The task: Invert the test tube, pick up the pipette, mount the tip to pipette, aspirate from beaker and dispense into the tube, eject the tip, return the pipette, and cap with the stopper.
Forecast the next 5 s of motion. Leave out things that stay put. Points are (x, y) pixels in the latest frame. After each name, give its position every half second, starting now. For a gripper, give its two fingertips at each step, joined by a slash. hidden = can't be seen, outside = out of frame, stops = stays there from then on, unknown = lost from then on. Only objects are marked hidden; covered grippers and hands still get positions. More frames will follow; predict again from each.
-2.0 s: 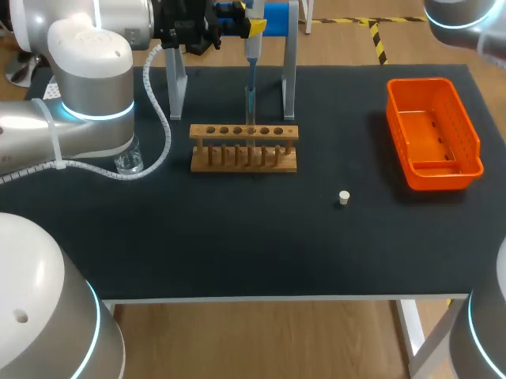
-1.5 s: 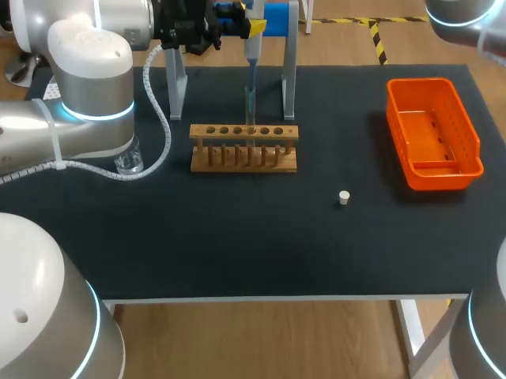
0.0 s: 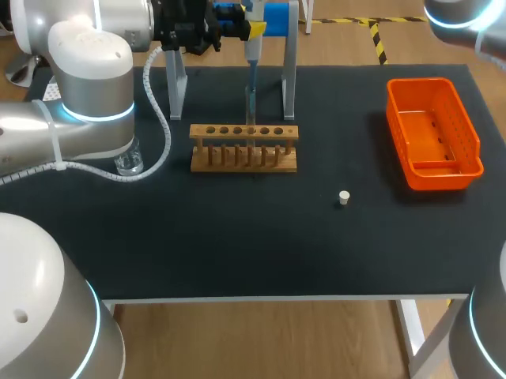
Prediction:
robot's right gripper: outside outside outside outside (316, 29)/outside (306, 88)/(309, 56) (284, 105)/(289, 75) (274, 107)/(275, 79) (265, 118)/(263, 89) (259, 120)/(254, 92) (252, 117)/(249, 89)

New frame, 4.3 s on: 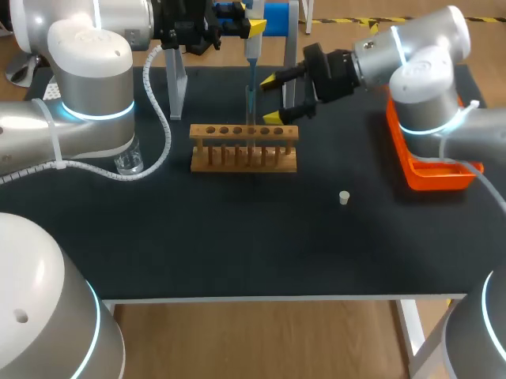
robot's right gripper: (262, 119)/(258, 91) (255, 119)/(250, 91) (249, 120)/(247, 91) (250, 121)/(248, 92) (250, 121)/(248, 92) (250, 121)/(248, 92) (249, 122)/(247, 92) (245, 124)/(243, 94) stops

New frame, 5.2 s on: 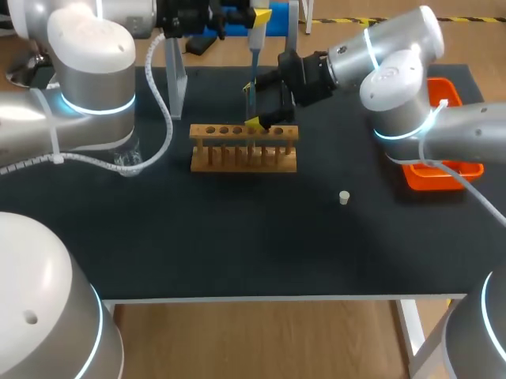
white and blue pipette: (257, 28) (259, 26) (262, 23) (264, 17) (266, 10) (261, 4) (242, 19) (223, 64) (224, 97) (236, 99) (247, 101)
robot's left gripper: (267, 3)/(271, 11) (268, 1)/(272, 9) outside/(275, 6) outside/(279, 1) outside outside outside (231, 45)/(236, 54) (228, 79)/(231, 89) (248, 80)/(252, 89) (255, 77)/(258, 86)

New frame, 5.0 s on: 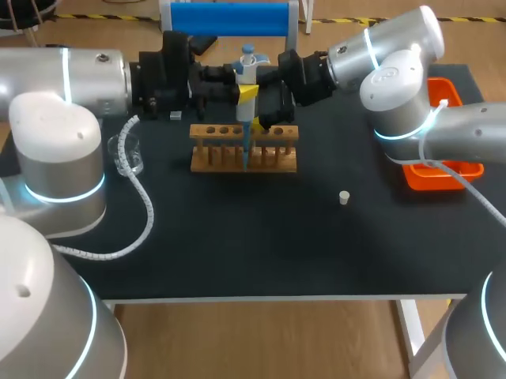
robot's right gripper: (244, 124)/(242, 95) (244, 124)/(242, 95) (255, 126)/(253, 96) (278, 131)/(276, 100) (303, 129)/(297, 93) (296, 128)/(288, 94) (267, 122)/(260, 91) (253, 122)/(248, 89) (245, 121)/(240, 88) (239, 119)/(235, 87) (236, 116)/(233, 88)

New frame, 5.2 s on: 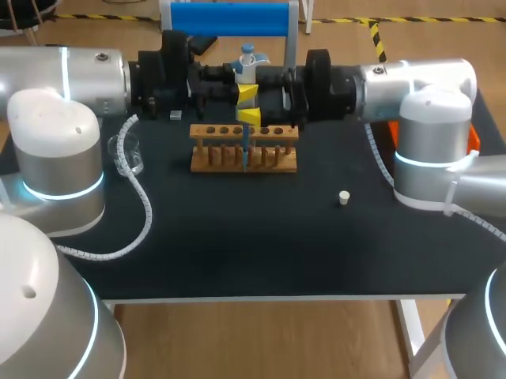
white and blue pipette: (247, 100) (247, 100) (247, 100) (254, 98) (294, 97) (326, 96) (328, 94) (377, 84) (436, 73) (476, 69) (487, 72)
robot's left gripper: (254, 77)/(257, 86) (254, 77)/(257, 86) (254, 76)/(257, 85) (251, 68)/(260, 95) stops
robot's right gripper: (235, 113)/(233, 89) (232, 111)/(230, 93) (232, 106)/(231, 97) (242, 104)/(241, 95) (287, 104)/(284, 95) (315, 102)/(312, 93) (316, 101)/(312, 92) (369, 93)/(363, 84) (430, 82)/(424, 72) (469, 76)/(463, 67) (484, 77)/(478, 68)

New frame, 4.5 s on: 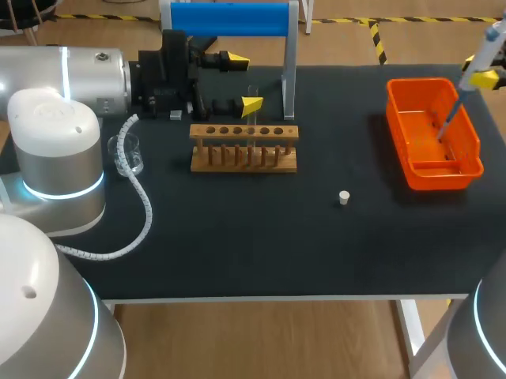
white and blue pipette: (476, 69) (487, 72) (489, 75) (484, 78) (479, 81) stops
robot's left gripper: (250, 65)/(262, 98) (250, 65)/(262, 98) (250, 65)/(262, 98) (250, 65)/(262, 98) (250, 65)/(262, 98) (250, 65)/(262, 98) (250, 65)/(262, 98) (280, 47)/(293, 81) (347, 21)/(365, 55) (390, 18)/(405, 43) (402, 30)/(403, 32)
robot's right gripper: (469, 76)/(463, 67) (484, 77)/(478, 68) (480, 84)/(475, 76) (476, 87)/(471, 78) (471, 87)/(465, 79) stops

